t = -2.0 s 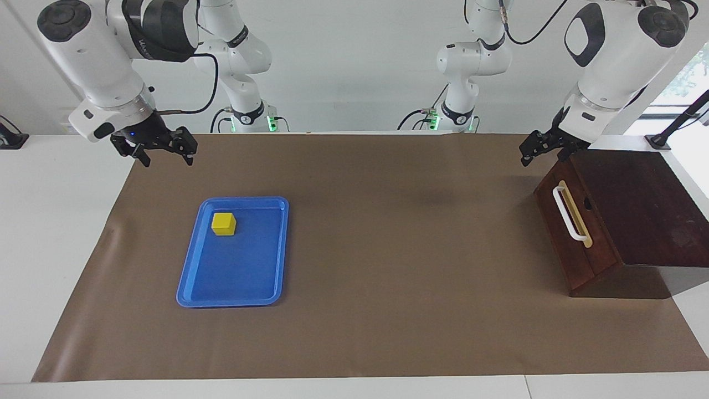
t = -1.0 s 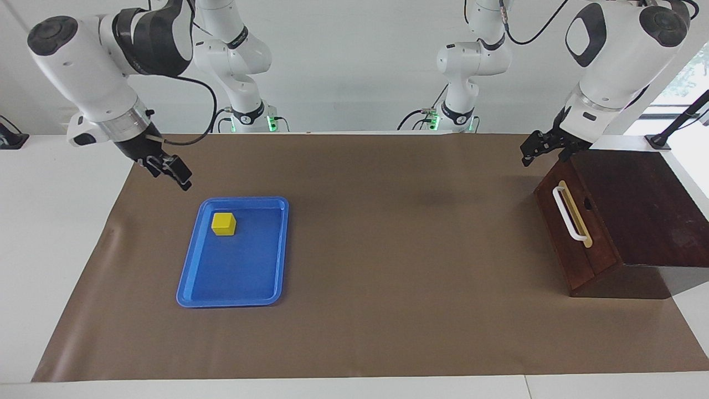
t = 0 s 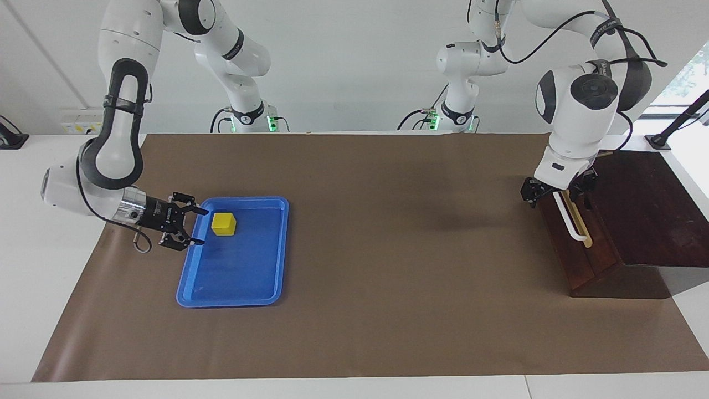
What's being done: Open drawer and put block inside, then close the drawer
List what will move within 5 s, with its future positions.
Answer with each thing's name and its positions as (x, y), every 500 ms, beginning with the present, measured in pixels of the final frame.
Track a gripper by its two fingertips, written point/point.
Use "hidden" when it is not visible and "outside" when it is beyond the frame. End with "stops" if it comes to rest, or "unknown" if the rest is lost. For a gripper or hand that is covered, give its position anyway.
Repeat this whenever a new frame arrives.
yellow block: (224, 224) (224, 224) (224, 224) (224, 224) (224, 224) (224, 224) (224, 225) (260, 230) (354, 220) (412, 202) (423, 209)
wooden drawer with white handle: (609, 217) (609, 217) (609, 217) (604, 217) (588, 217) (575, 217) (566, 217) stops
robot's left gripper: (535, 205)/(572, 199) (536, 222)/(573, 217) (540, 229)/(577, 224) (536, 236)/(572, 231) (515, 239)/(550, 233) (495, 240)/(529, 233) (491, 239)/(524, 232) (491, 234)/(525, 227) (489, 222)/(523, 212) (491, 218)/(503, 191) (469, 214)/(465, 184)
robot's right gripper: (207, 215)/(203, 242) (216, 210)/(214, 237) (219, 207)/(217, 233) (219, 211)/(215, 237) (220, 212)/(216, 237) (222, 215)/(219, 234) (222, 220)/(220, 236) (252, 224)/(251, 242) (350, 212)/(352, 231) (409, 192)/(412, 211) (414, 204)/(417, 222)

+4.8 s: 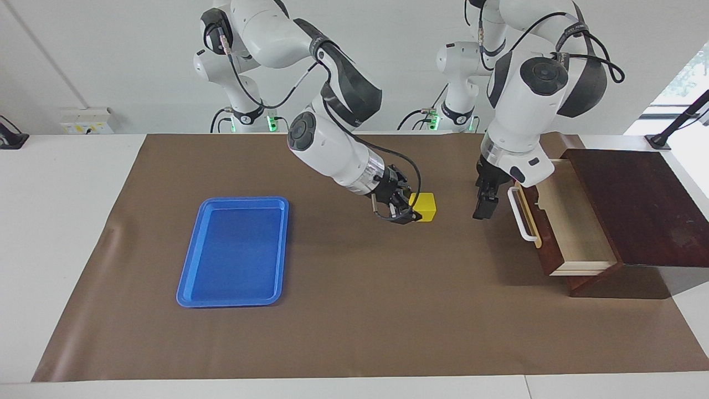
yellow block: (423, 207) (423, 210) (424, 211) (425, 209) (426, 208) (427, 207) (453, 203) (556, 194) (575, 206) (580, 215) (571, 218)
robot's left gripper: (480, 217)/(482, 187) (460, 210)/(453, 180) (450, 216)/(440, 186) (439, 224)/(429, 194) (432, 219)/(427, 202) (433, 219)/(428, 202) (476, 211)/(469, 193) (563, 206)/(557, 187) (601, 215)/(594, 196) (585, 226)/(579, 208) (575, 232)/(570, 215)
robot's right gripper: (415, 199)/(418, 217) (415, 204)/(418, 222) (416, 204)/(420, 222) (418, 203)/(421, 221) (419, 202)/(423, 219) (418, 201)/(423, 222) (372, 211)/(376, 242) (271, 196)/(286, 218) (195, 171)/(227, 180) (173, 161)/(211, 164) (168, 164)/(207, 164)

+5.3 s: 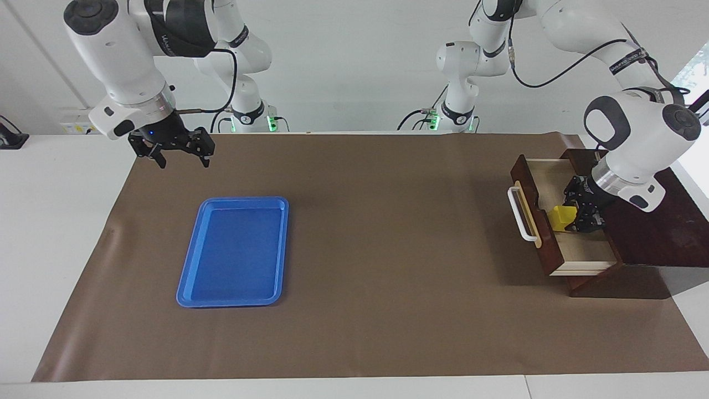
wooden drawer with white handle: (566, 217) (566, 217) (566, 217) (566, 217) (566, 217) (567, 217) (582, 217) (603, 217) (609, 217) stops
robot's left gripper: (569, 229)/(564, 212) (565, 229)/(559, 212) (566, 229)/(559, 211) (583, 222)/(571, 192) (540, 217)/(531, 186) (526, 225)/(519, 196) (558, 226)/(547, 198) (584, 224)/(572, 196) (591, 222)/(579, 195) (591, 218)/(583, 190) (572, 187)/(588, 166)

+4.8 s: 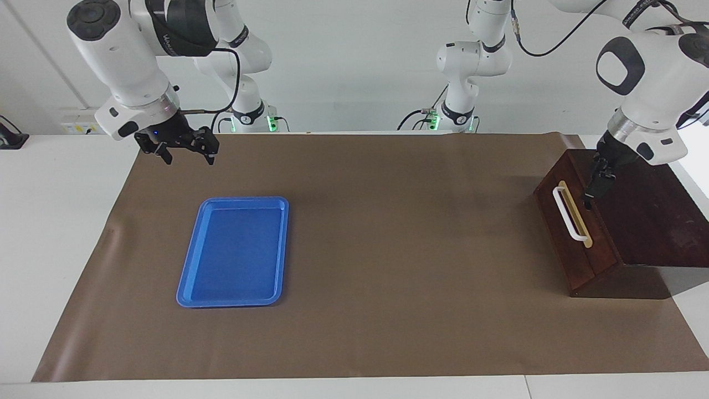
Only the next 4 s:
robot's left gripper: (587, 199)/(592, 174) (551, 173)/(578, 159) (544, 154)/(577, 146) (533, 151)/(567, 147) stops

